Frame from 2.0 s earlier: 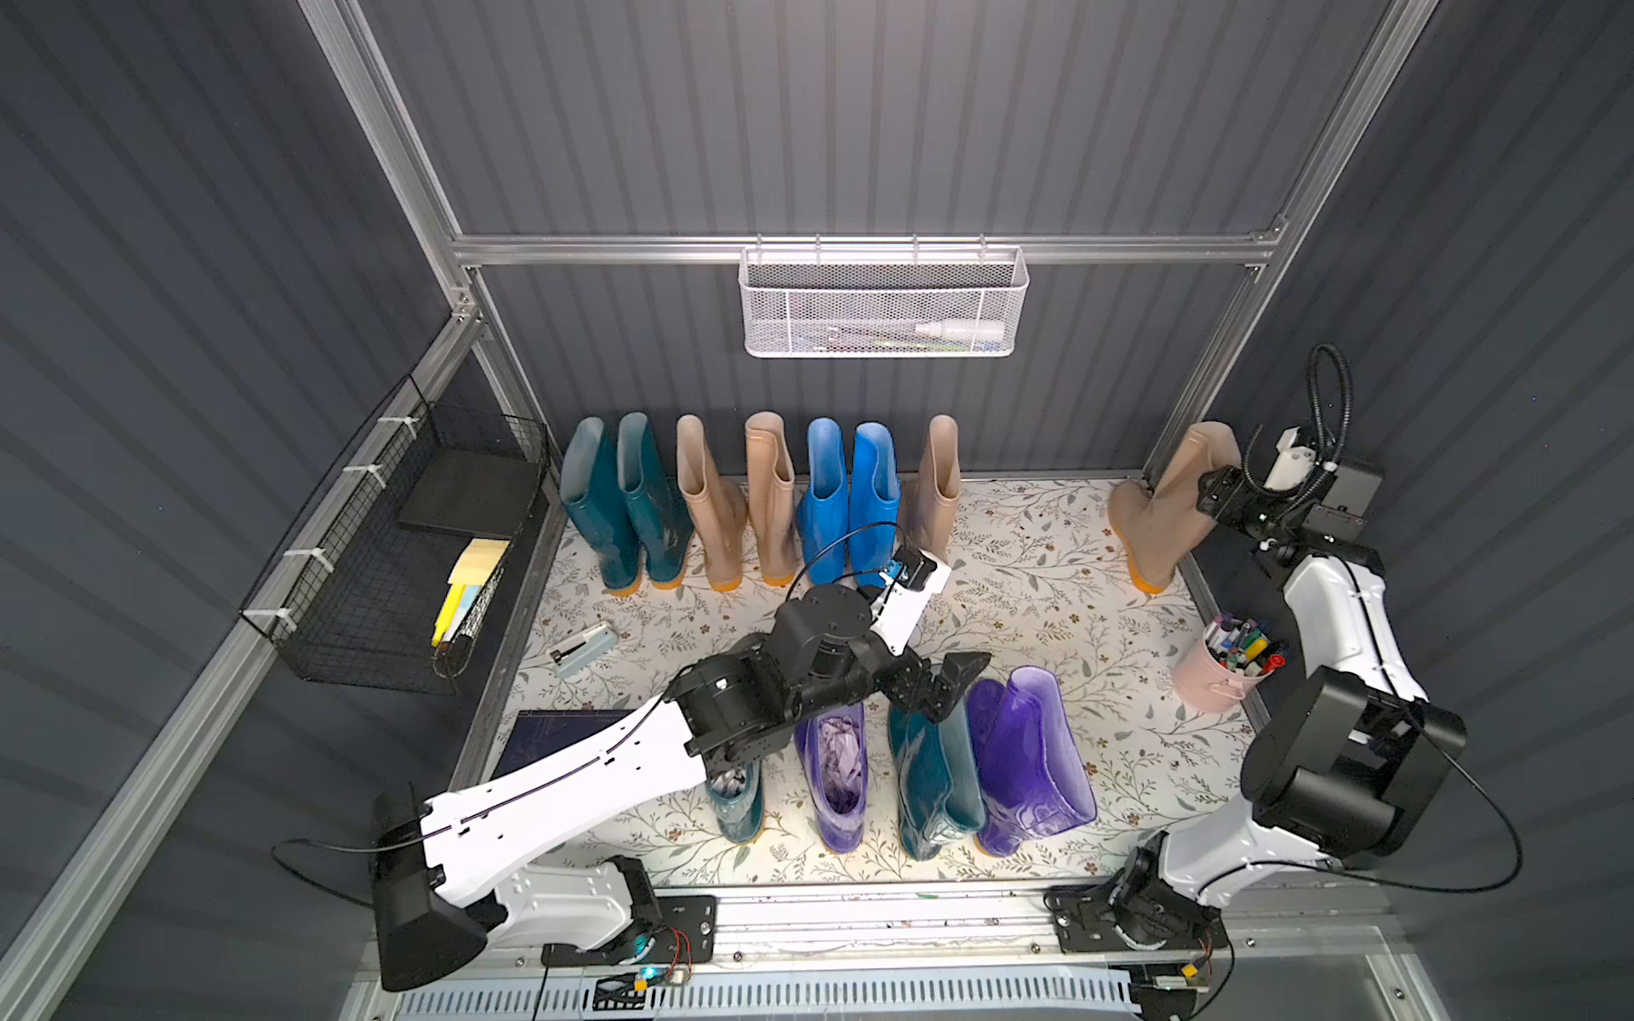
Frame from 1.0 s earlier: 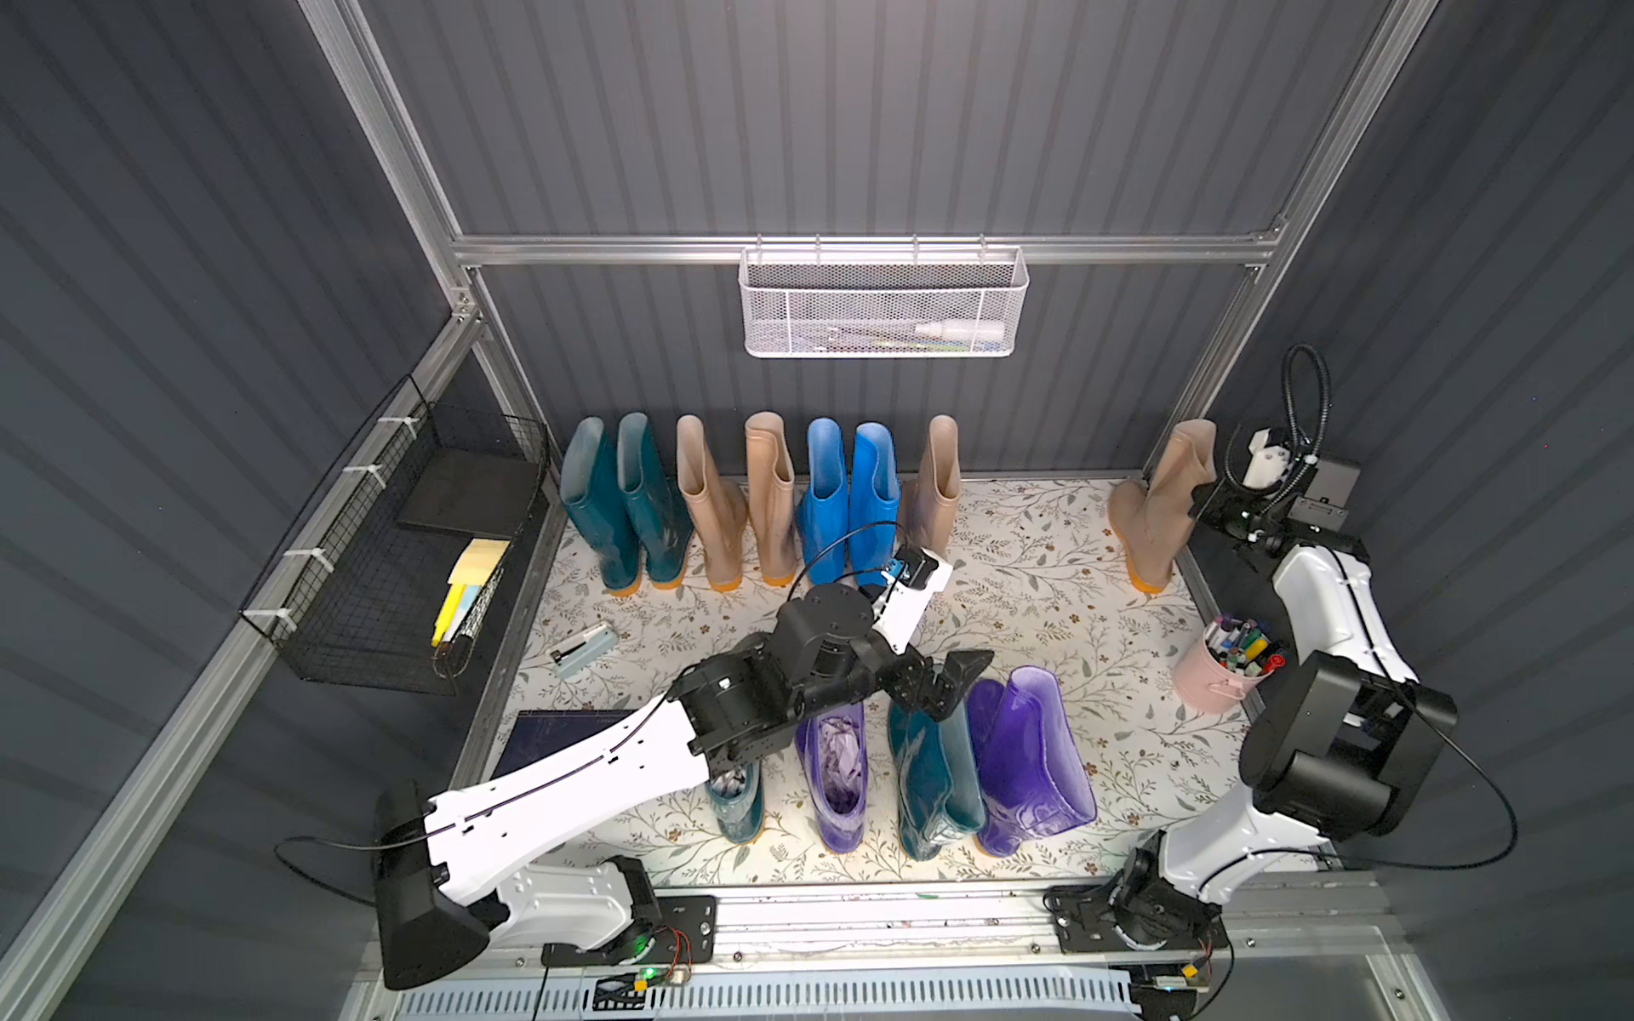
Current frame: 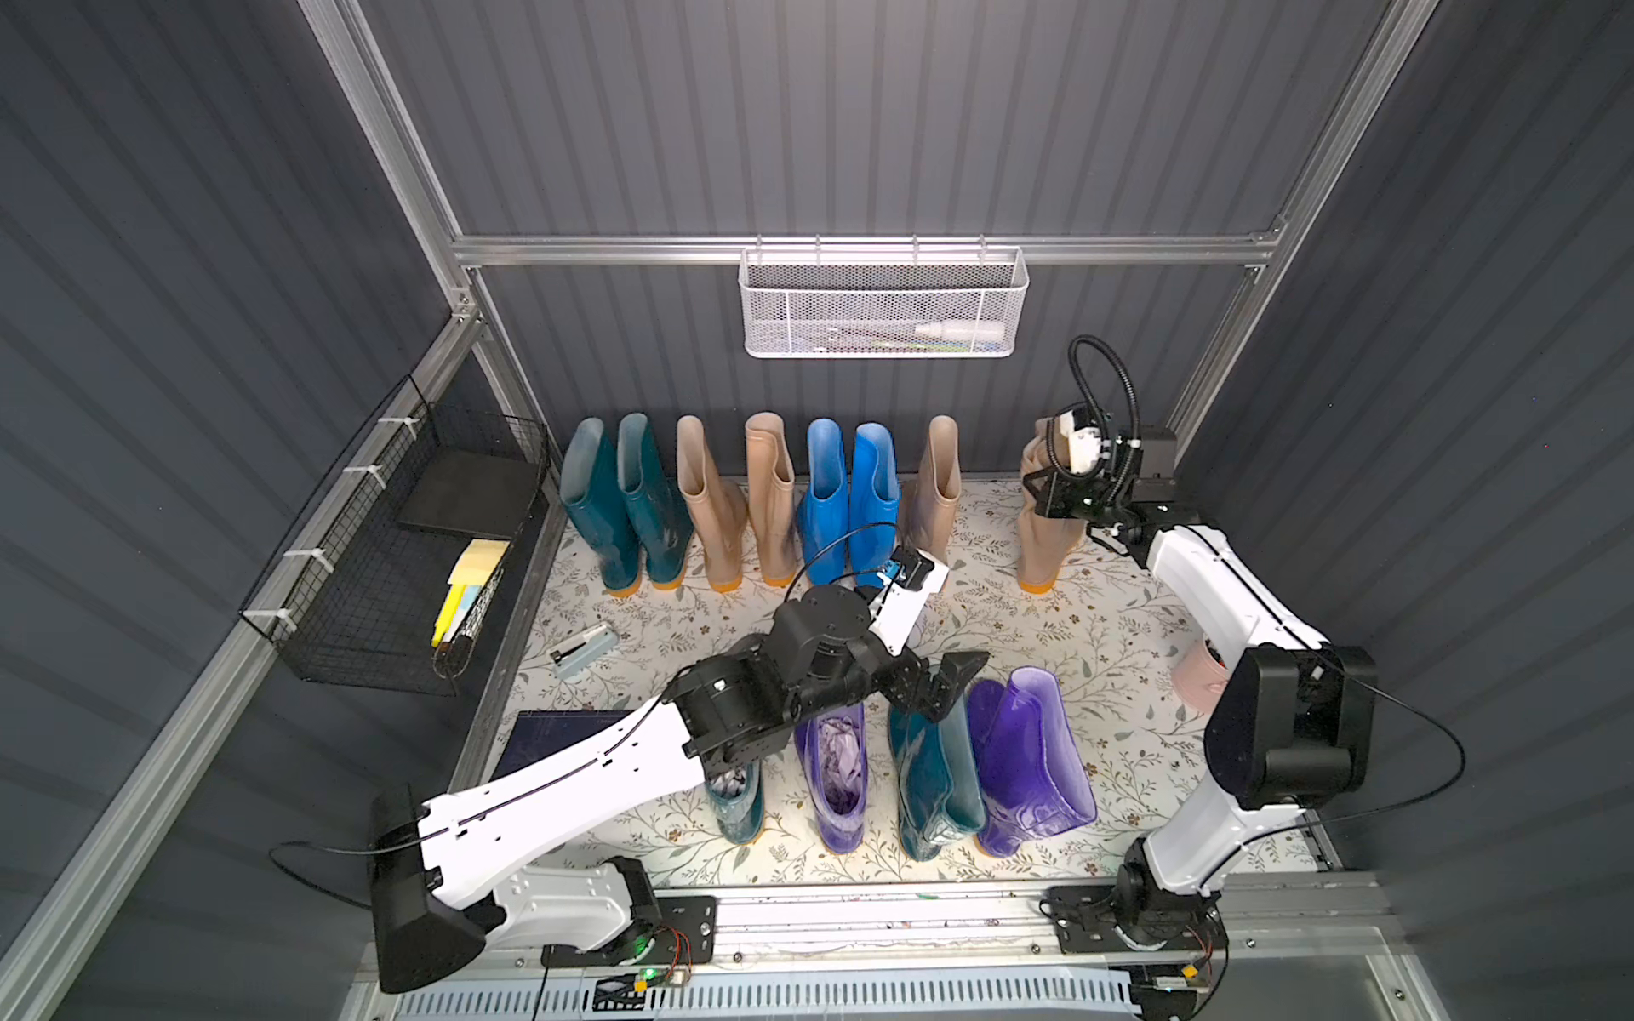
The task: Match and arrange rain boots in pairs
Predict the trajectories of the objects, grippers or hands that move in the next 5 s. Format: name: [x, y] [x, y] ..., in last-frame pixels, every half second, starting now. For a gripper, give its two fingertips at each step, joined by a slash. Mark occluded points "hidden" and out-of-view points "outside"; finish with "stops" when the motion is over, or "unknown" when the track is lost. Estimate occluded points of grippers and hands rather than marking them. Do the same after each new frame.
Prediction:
beige rain boot: [1044, 510] [991, 506] stops
right gripper: [1026, 475]/[1031, 493] [977, 482]/[986, 498] [966, 483]/[976, 498] [970, 485]/[980, 500] [977, 467]/[984, 484] [985, 447]/[988, 465] [974, 449]/[976, 468] [982, 442]/[984, 463] stops

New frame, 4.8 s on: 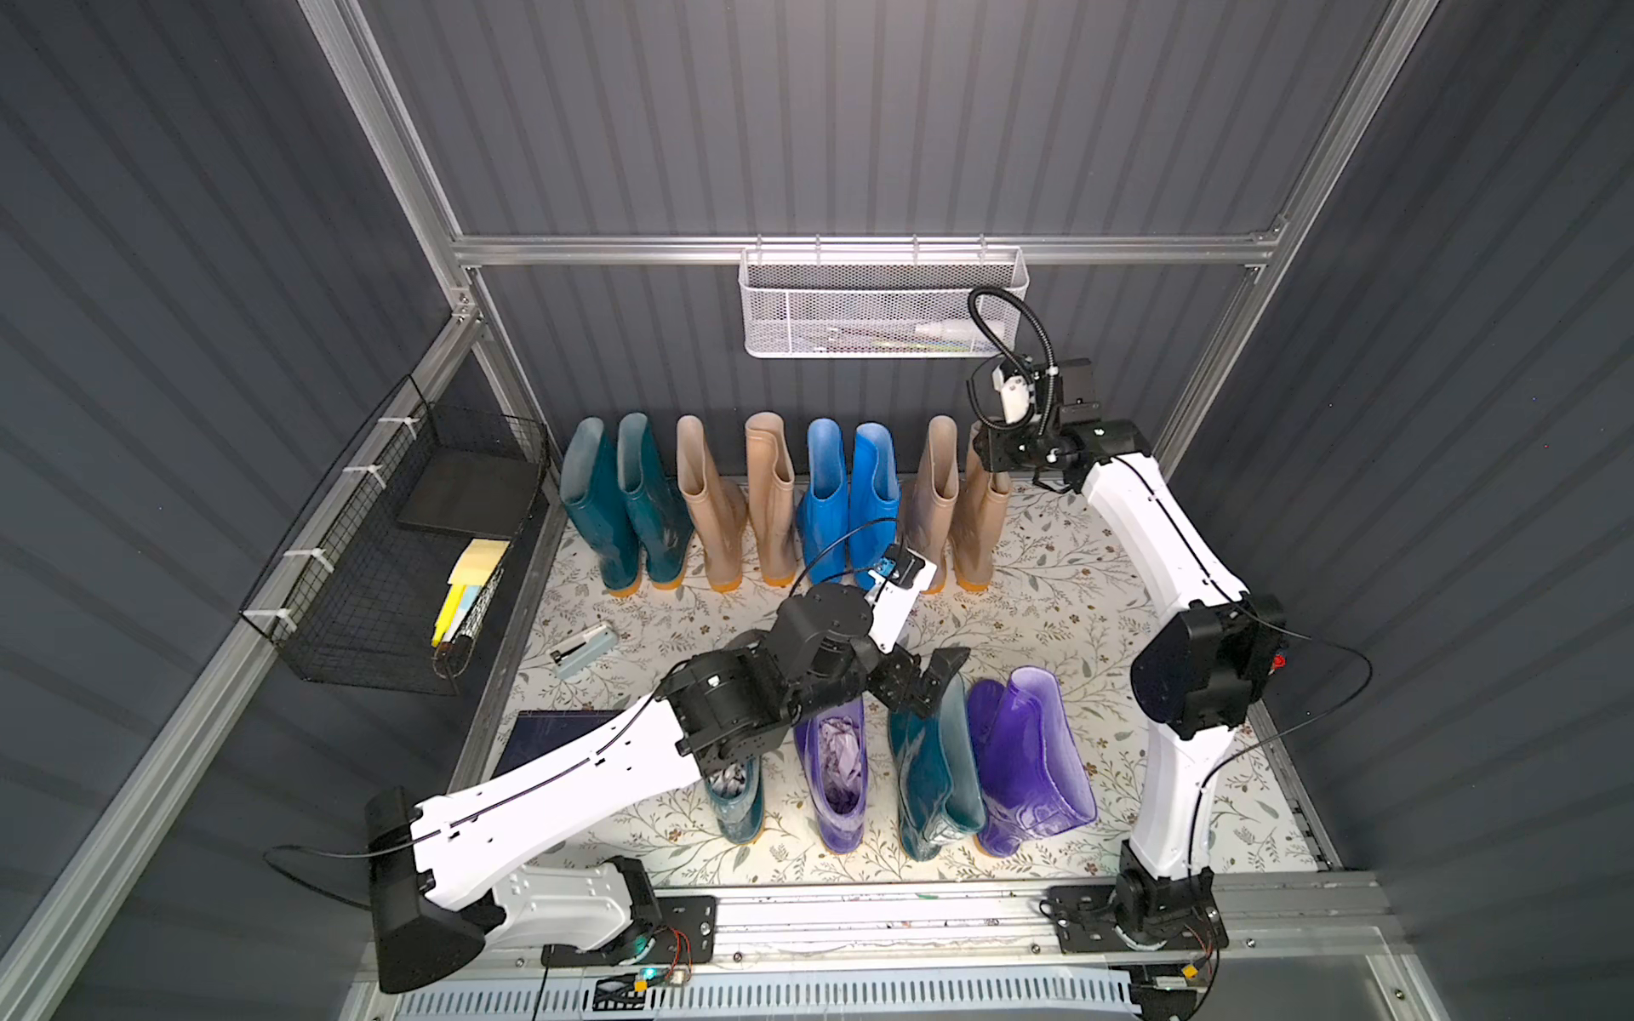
purple rain boot: [832, 763] [832, 763] [832, 763] [832, 763] [832, 763] [828, 746] [809, 672] [809, 643] [805, 641] stops
left gripper: [968, 648]/[947, 679] [956, 622]/[926, 665] [918, 659]/[891, 699] [882, 696]/[859, 732] [864, 716]/[843, 737] [844, 715]/[831, 720] [825, 646]/[814, 651] [814, 615]/[804, 620] [811, 601]/[800, 609] [809, 588]/[797, 597] [792, 567]/[781, 586]
right gripper: [973, 439]/[983, 467] [987, 429]/[997, 462] [983, 458]/[997, 491] [979, 483]/[997, 517] [981, 491]/[1000, 527] [971, 512]/[995, 550] [960, 540]/[989, 581] [944, 559]/[977, 602] [926, 571]/[962, 613] [908, 583]/[947, 624] [878, 597]/[919, 638]

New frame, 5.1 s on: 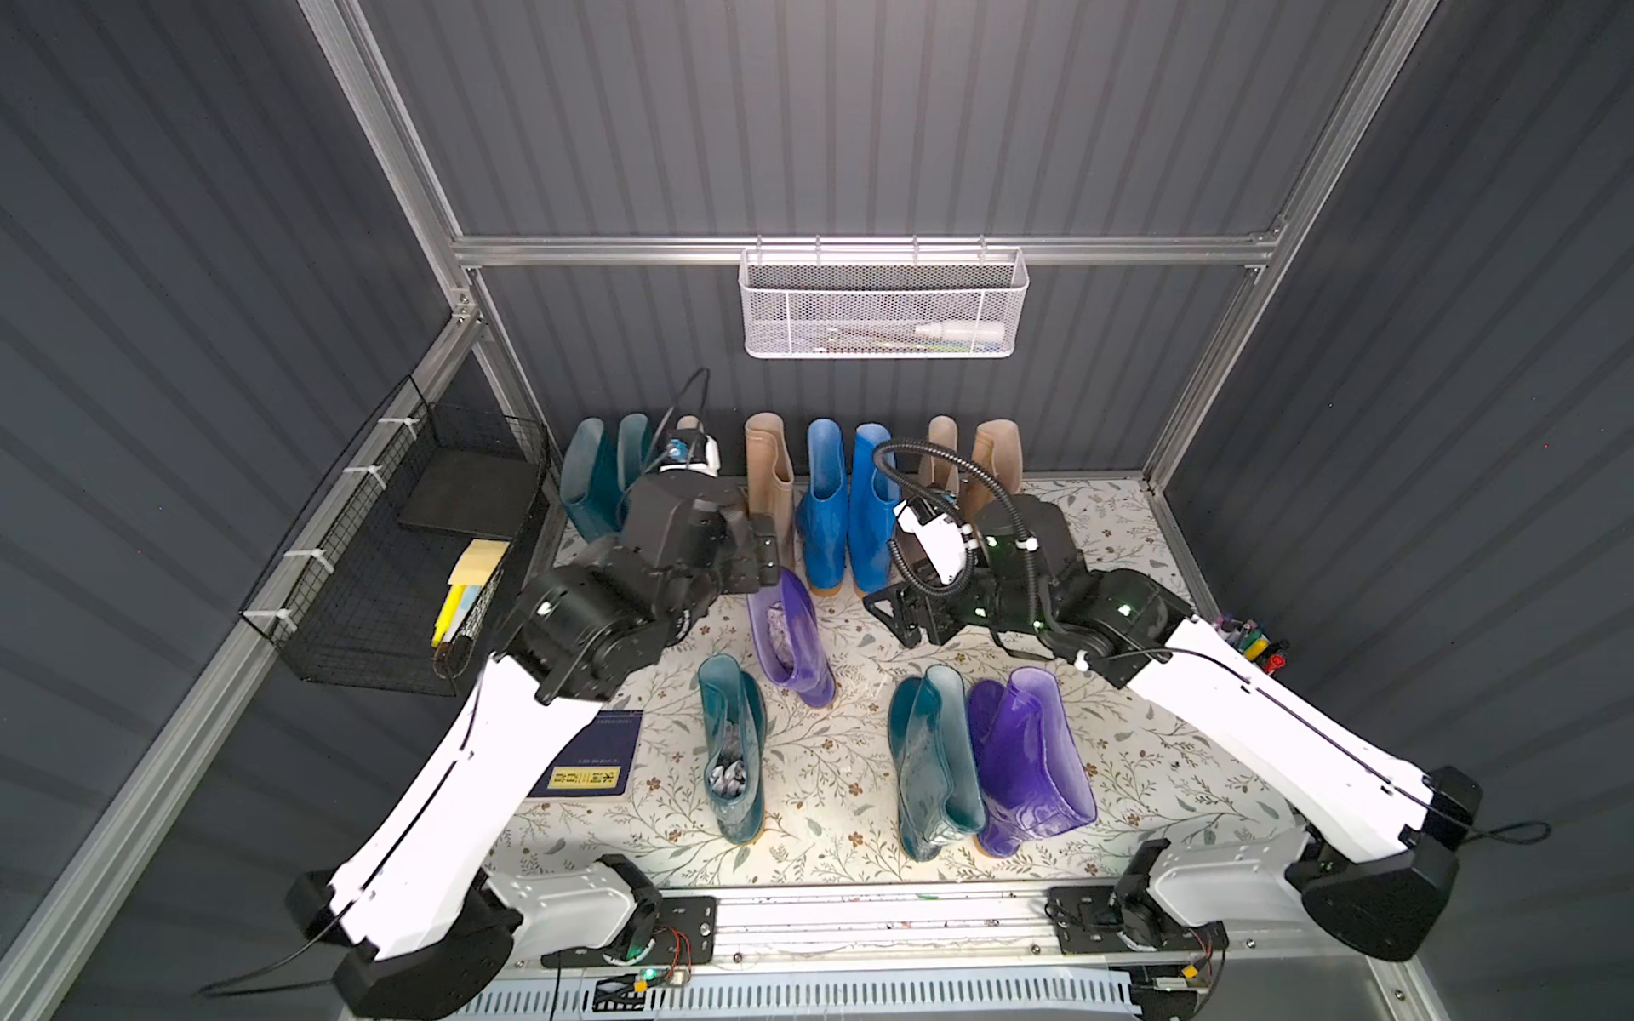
purple rain boot: [792, 636] [771, 641] [774, 641] [780, 639] [791, 636] [799, 631] [802, 626] [802, 627] [802, 625] [801, 613] [800, 574]
left gripper: [776, 556]/[768, 585] [735, 587]/[730, 615] [748, 605]/[740, 633] [762, 592]/[758, 619] [781, 579]/[778, 604] [781, 572]/[778, 598] [779, 567]/[776, 593] [779, 567]/[776, 594] [778, 560]/[775, 590] [772, 547]/[769, 580] [749, 548]/[749, 585]
right gripper: [863, 602]/[904, 643] [809, 613]/[837, 653] [809, 607]/[837, 651] [805, 615]/[834, 659] [790, 630]/[825, 671] [776, 639]/[807, 680] [776, 641]/[800, 680] [792, 642]/[809, 676] [808, 637]/[820, 666] [826, 617]/[833, 643] [843, 578]/[851, 601]

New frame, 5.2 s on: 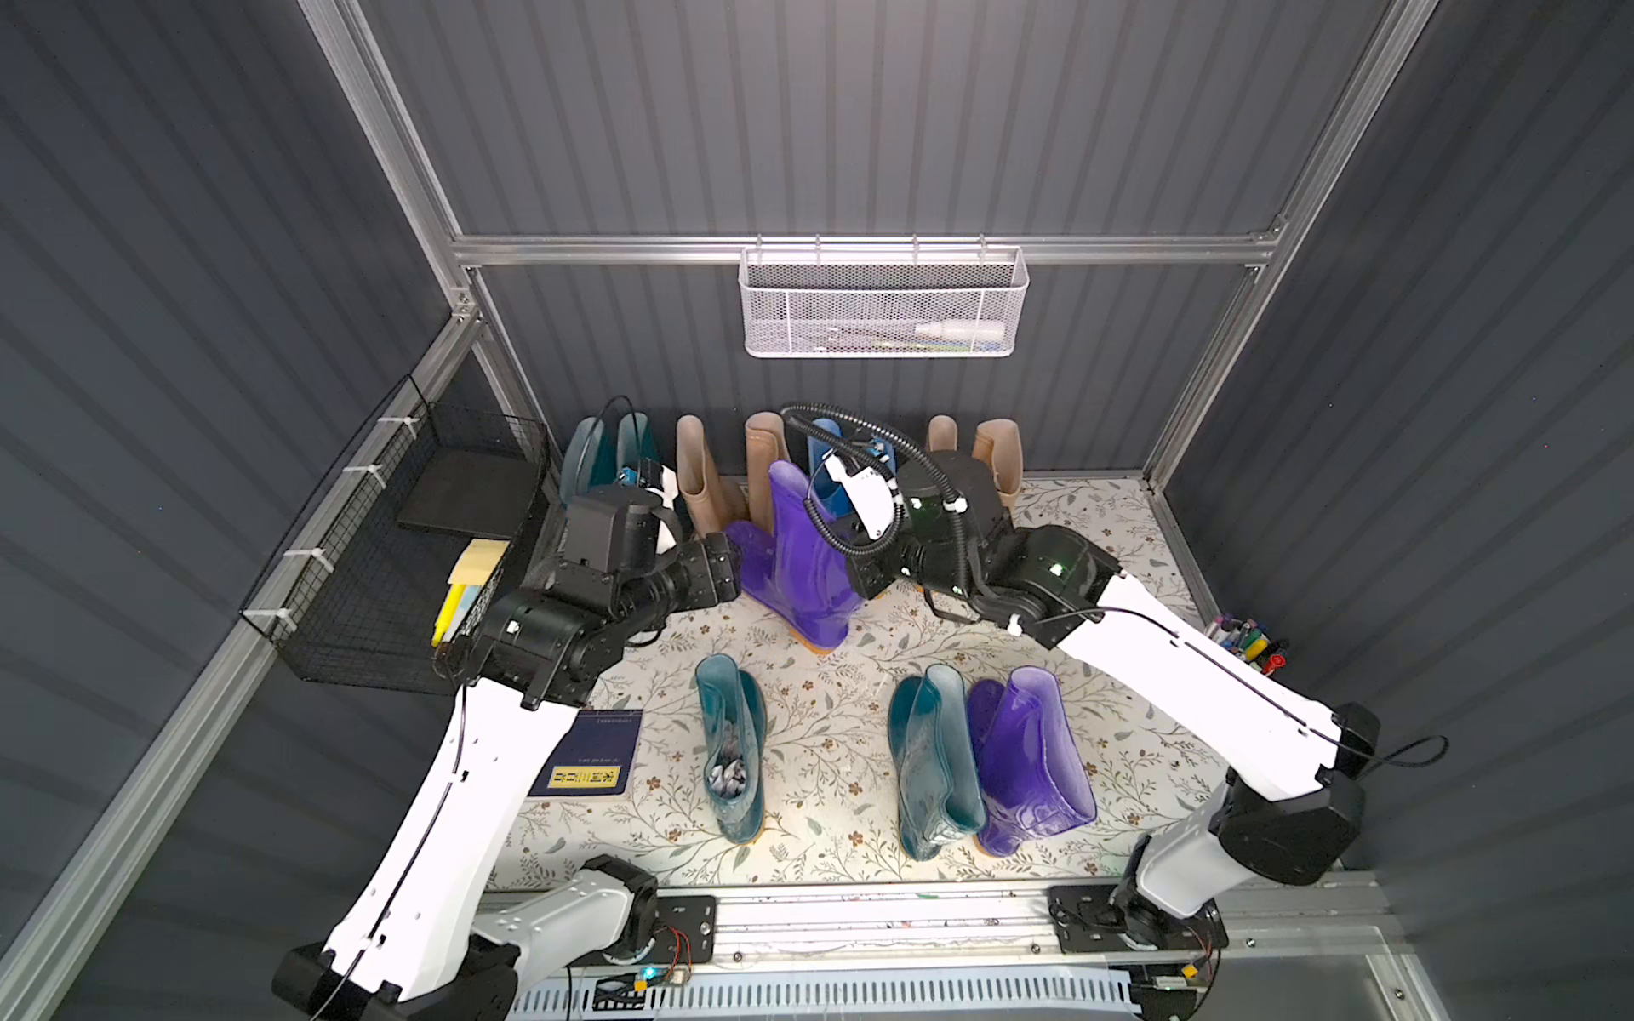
purple rain boot: [799, 559] [897, 516] [1039, 523] [1103, 509] [1126, 527] [1138, 542] [1137, 587] [1130, 585] [1090, 579] [1070, 555] [1074, 548]
left gripper: [740, 549]/[740, 587] [735, 546]/[735, 590] [735, 546]/[735, 590] [741, 547]/[741, 590] [746, 549]/[744, 592] [751, 549]/[749, 592] [754, 549]/[752, 592] [759, 549]/[756, 592] [762, 549]/[760, 592] stops
right gripper: [850, 562]/[858, 585] [969, 507]/[976, 530] [1106, 485]/[1113, 508] [1181, 515]/[1186, 538] [1198, 538]/[1203, 561] [1210, 558]/[1215, 581] [1202, 577]/[1208, 599] [1160, 581]/[1167, 602] [1117, 550]/[1122, 570] [1095, 517]/[1097, 535] [1104, 522]/[1106, 540]

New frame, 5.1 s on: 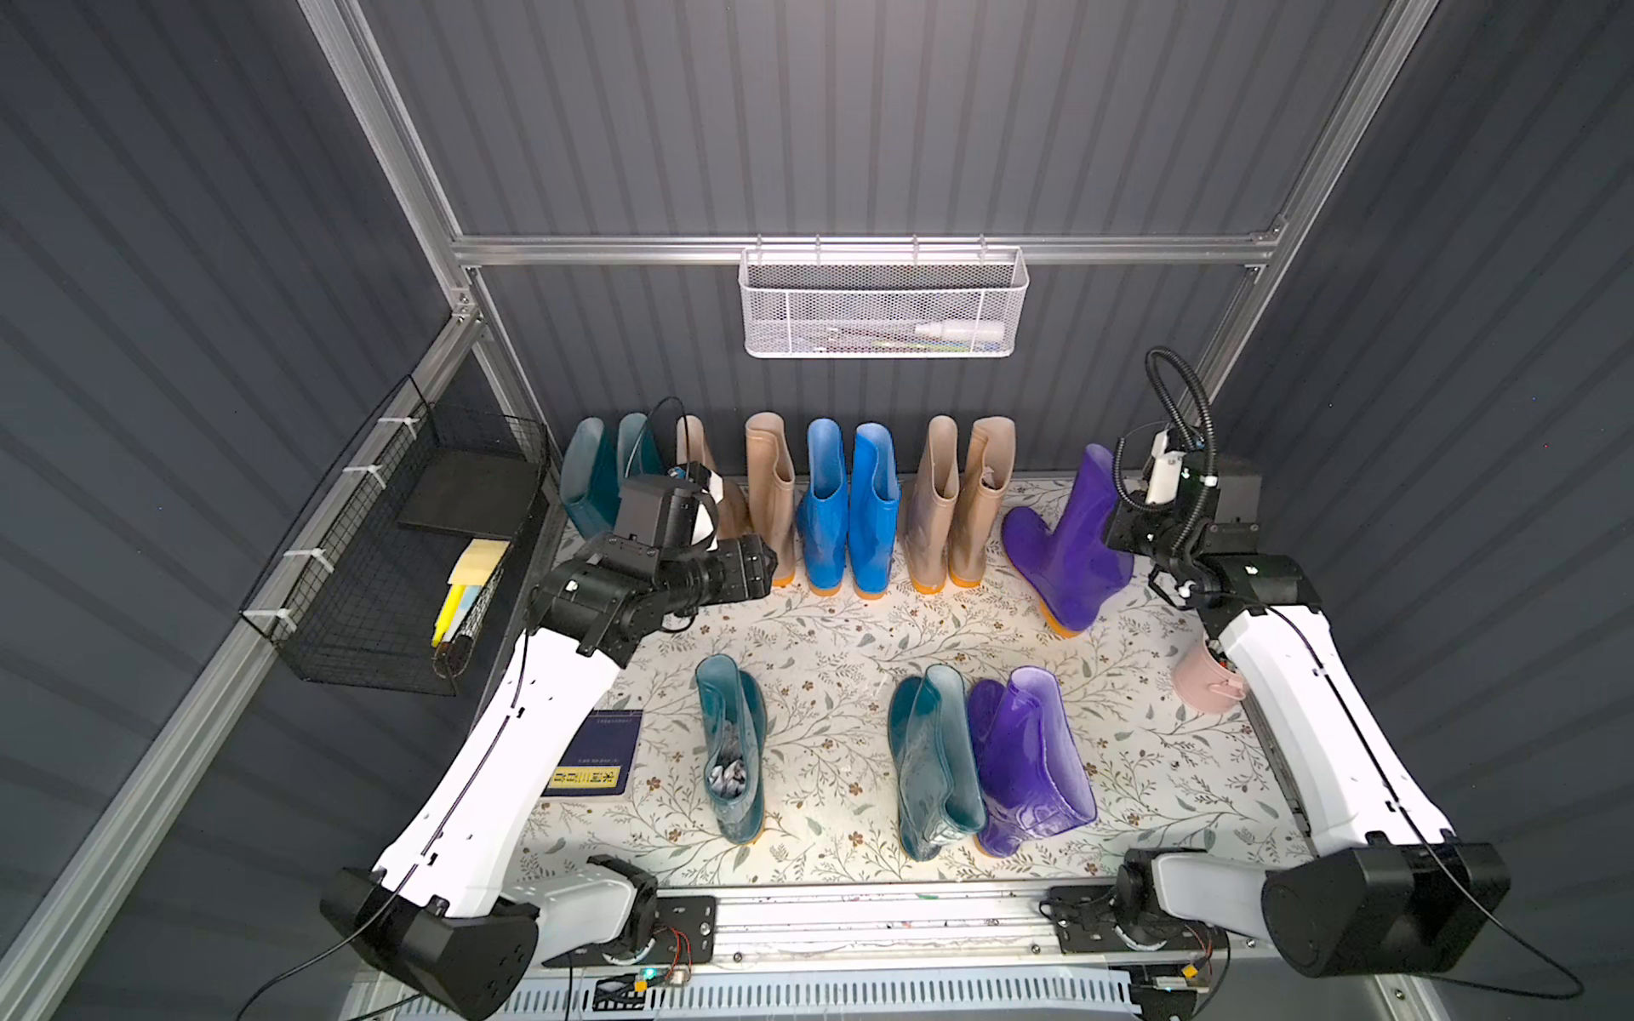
purple rain boot: [1075, 546] [1068, 544] [1051, 525] [1039, 513] stops
left gripper: [776, 549]/[774, 587] [776, 549]/[774, 587] [776, 547]/[774, 586] [777, 546]/[774, 585] [781, 546]/[779, 585] [802, 544]/[789, 582] [837, 562]/[814, 603] [847, 583]/[821, 624] [855, 600]/[827, 641] stops
right gripper: [1106, 523]/[1108, 541] [1081, 514]/[1083, 532] [1068, 495]/[1071, 512] [1059, 478]/[1062, 497] [1054, 470]/[1059, 495] [1065, 447]/[1072, 485] [1061, 491]/[1077, 536] [1039, 593]/[1064, 641] [1018, 684]/[1052, 734] [1010, 722]/[1043, 765] [1028, 730]/[1052, 763]

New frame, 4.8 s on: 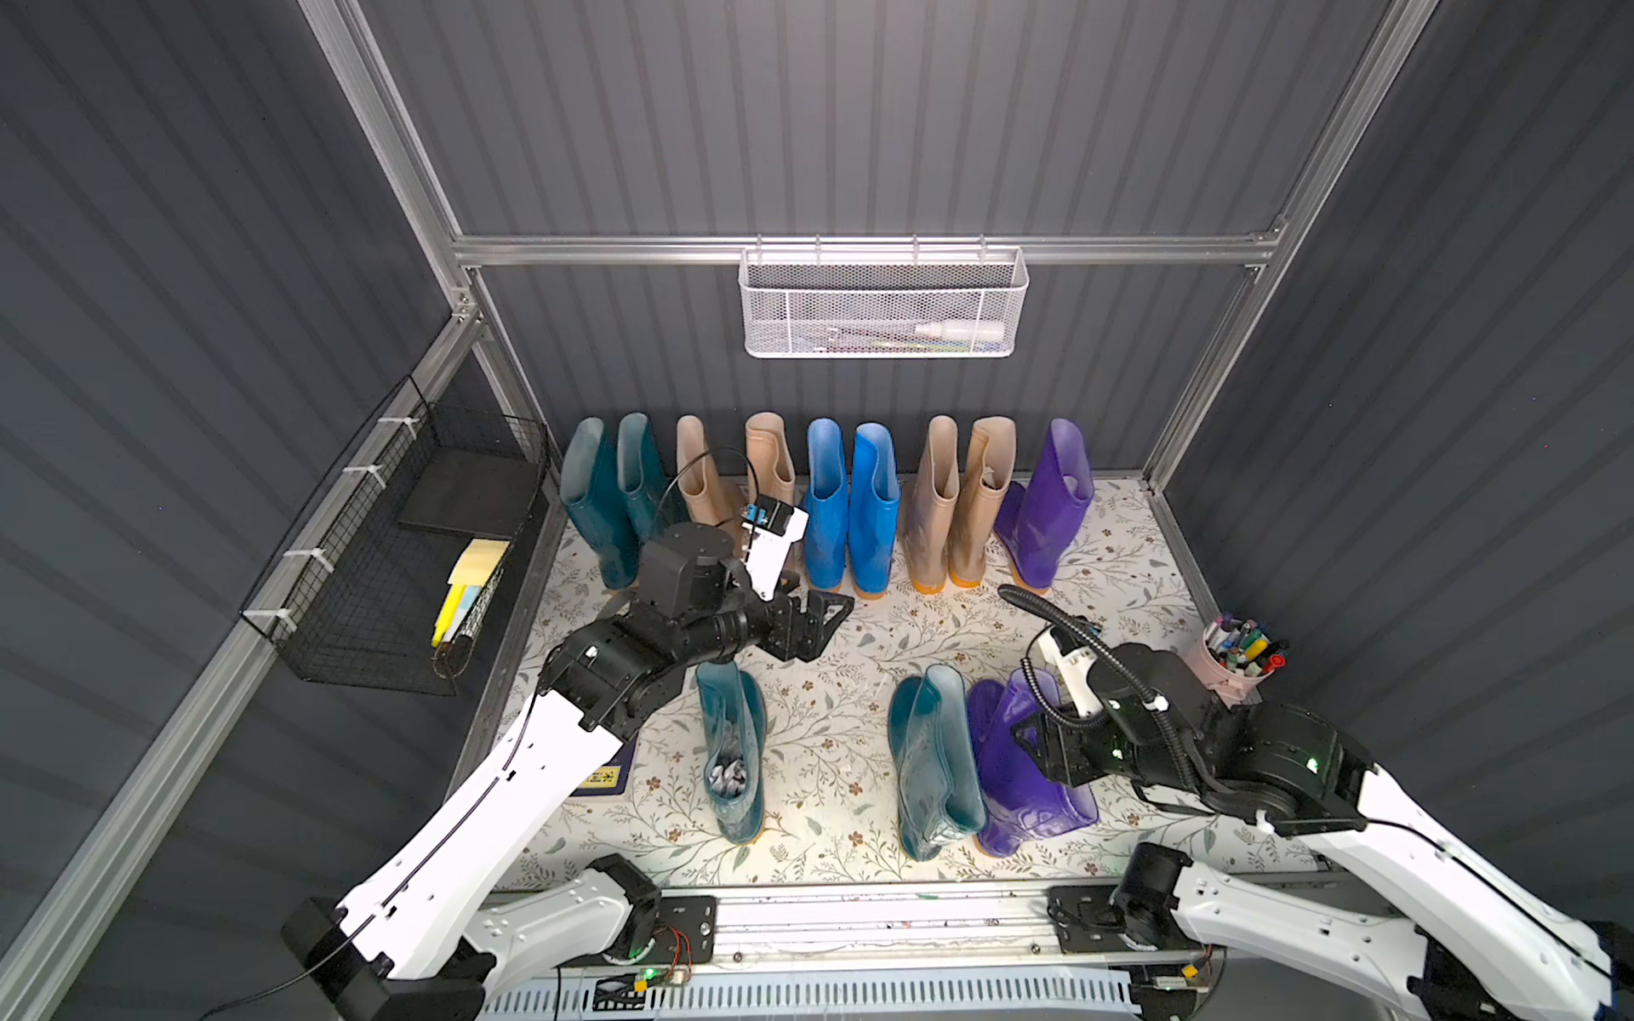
purple rain boot: [1029, 763] [1039, 766] [1102, 730] [1119, 715] [1122, 671] [1123, 620] [1115, 575] [1107, 545] [1100, 523] [1097, 510] [1095, 505]
right gripper: [1011, 733]/[1042, 771] [1054, 725]/[1067, 750] [1122, 723]/[1128, 748] [1133, 704]/[1136, 727] [1138, 645]/[1139, 667] [1143, 578]/[1143, 598] [1139, 530]/[1142, 550] [1134, 510]/[1137, 528] [1131, 493]/[1134, 510] [1118, 471]/[1126, 494] [1110, 460]/[1120, 492]

